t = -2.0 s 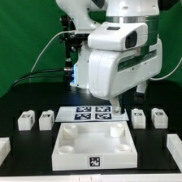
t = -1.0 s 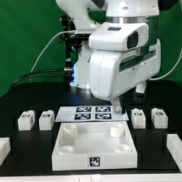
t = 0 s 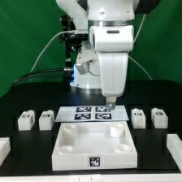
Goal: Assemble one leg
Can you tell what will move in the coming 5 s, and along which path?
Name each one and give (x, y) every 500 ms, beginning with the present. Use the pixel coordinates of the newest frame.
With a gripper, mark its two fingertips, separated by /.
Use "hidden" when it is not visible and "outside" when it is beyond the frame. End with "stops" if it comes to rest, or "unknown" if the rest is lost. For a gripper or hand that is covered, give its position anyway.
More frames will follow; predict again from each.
white square tabletop: (94, 145) (94, 145) (94, 145) (93, 142) (93, 142) (102, 145) (122, 153) (136, 157) stops
gripper: (110, 108)/(108, 96) (93, 131)/(92, 119) (92, 133)/(92, 123) (92, 129)/(92, 127) (92, 129)/(92, 128) (93, 130)/(93, 129) (117, 138)/(117, 137) (129, 142)/(128, 141) (129, 143)/(129, 142) (129, 148)/(127, 137) (129, 149)/(126, 136)

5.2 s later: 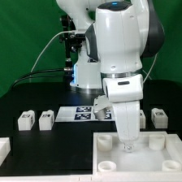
white table leg: (160, 118) (160, 118) (160, 118) (160, 118) (160, 118) (160, 118) (160, 118) (160, 118) (160, 118) (163, 118) (162, 115)
gripper: (129, 149)/(126, 136) (129, 137)/(130, 125) (147, 117)/(163, 109) (149, 120)/(175, 114) (151, 119)/(180, 115) (156, 113)/outside (154, 116)/(180, 114) (156, 120)/(180, 118) (153, 120)/(177, 118) (159, 119)/(170, 119) (159, 119)/(170, 119)

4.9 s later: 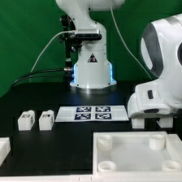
white table leg: (164, 118) (158, 106) (156, 101) (154, 97) (153, 97) (158, 109) (163, 122) (168, 135) (172, 141) (174, 143) (174, 145)
gripper: (159, 119)/(170, 119) (154, 108)/(166, 107) (151, 83)/(163, 81) (136, 91)/(150, 89) (140, 92)/(155, 90) (141, 102)/(157, 100) (153, 118)/(171, 116) (160, 130)/(177, 127) (166, 138)/outside (165, 141)/(180, 139) (165, 142)/(180, 139)

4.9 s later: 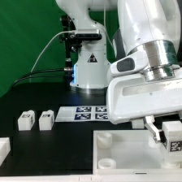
gripper: (165, 142)/(180, 139) (158, 144)/outside (154, 145)/outside (154, 145)/outside (152, 137)/outside (156, 133)/outside (156, 136)/outside (151, 137)/outside (158, 138)/outside (162, 137)/(180, 136) (169, 136)/(180, 142)

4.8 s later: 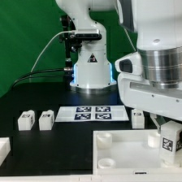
white table leg: (172, 144) (172, 144) (172, 144) (172, 144) (171, 144) (171, 145) (170, 146) (171, 148) (173, 148) stops
gripper: (167, 135)/outside (171, 135)/(180, 142) (165, 134)/outside (156, 139)/outside (155, 146)/outside (163, 142)/(180, 141) (162, 139)/(174, 146) (165, 139)/(171, 148) (165, 137)/outside (161, 141)/outside (157, 145)/outside

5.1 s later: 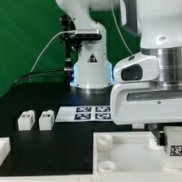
gripper: (162, 145)/outside (162, 143)/(178, 148) (170, 141)/(173, 150) (163, 141)/(180, 152) (155, 143)/outside (151, 150)/outside (162, 148)/(180, 148) (167, 144)/(178, 151) (174, 144)/(175, 153) (174, 141)/outside (164, 143)/outside

